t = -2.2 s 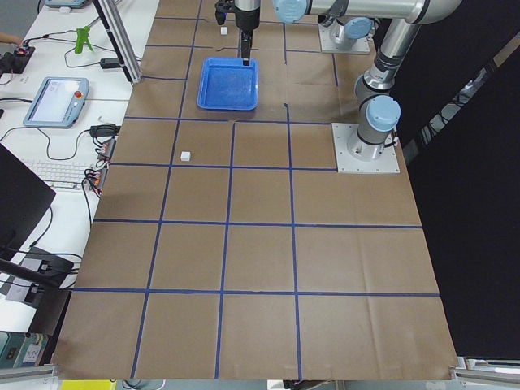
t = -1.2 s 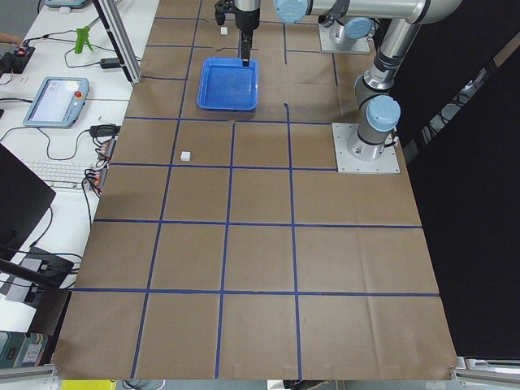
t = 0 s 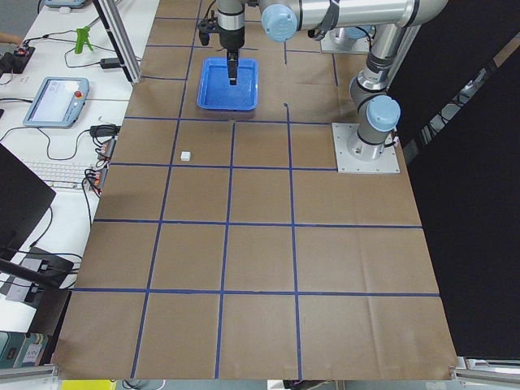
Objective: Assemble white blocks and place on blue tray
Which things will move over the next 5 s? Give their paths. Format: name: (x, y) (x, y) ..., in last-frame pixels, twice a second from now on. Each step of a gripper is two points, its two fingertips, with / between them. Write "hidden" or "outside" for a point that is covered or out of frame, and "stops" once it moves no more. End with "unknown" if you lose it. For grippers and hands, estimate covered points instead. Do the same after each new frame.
white block: (185, 156) (185, 156) (185, 156) (185, 156) (185, 156) (185, 156) (185, 153) (190, 142) (205, 115) (220, 89) (230, 80)
robot's left gripper: (222, 98)/(223, 81) (199, 124)/(203, 106) (185, 145)/(192, 128) (189, 160)/(197, 143) (185, 163)/(192, 146) (185, 163)/(192, 148) (187, 160)/(190, 154) (189, 148)/(192, 141) (201, 111)/(207, 106) (217, 89)/(225, 87) (228, 84)/(235, 84)
robot's right gripper: outside outside outside outside outside outside outside outside outside (234, 12)/(218, 13) (233, 23)/(217, 23)

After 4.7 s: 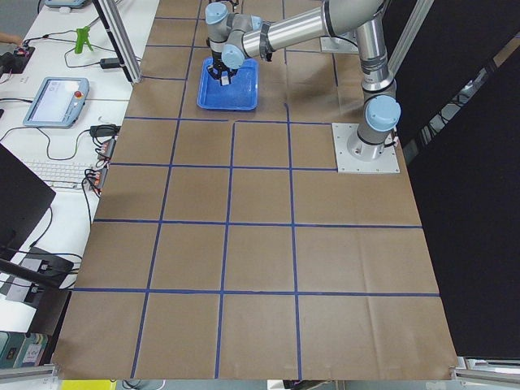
white block: hidden hidden hidden hidden hidden hidden hidden hidden (227, 59) (230, 69) (231, 75)
robot's left gripper: (223, 85)/(230, 83) (230, 86)/(237, 85) (231, 88)/(238, 87) (228, 89)/(236, 89) (222, 85)/(239, 84) (220, 73)/(240, 70) (228, 63)/(249, 57) (237, 61)/(255, 50) (246, 59)/(254, 44) (251, 57)/(249, 41) (251, 57)/(249, 40)
robot's right gripper: (234, 17)/(218, 17) (232, 25)/(216, 25) (233, 28)/(217, 29) (231, 31)/(220, 31) (229, 32)/(222, 32) (227, 28)/(220, 28) (227, 23)/(221, 23) (232, 37)/(225, 37) (232, 57)/(225, 56) (236, 74)/(229, 73) (235, 75)/(228, 74)

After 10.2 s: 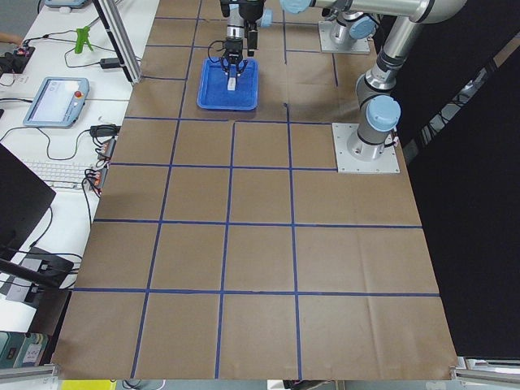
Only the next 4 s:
robot's right gripper: (237, 82)/(230, 82) (238, 82)/(228, 81) (237, 77)/(222, 75) (236, 55)/(220, 50) (240, 31)/(230, 22) (247, 4)/outside outside stops

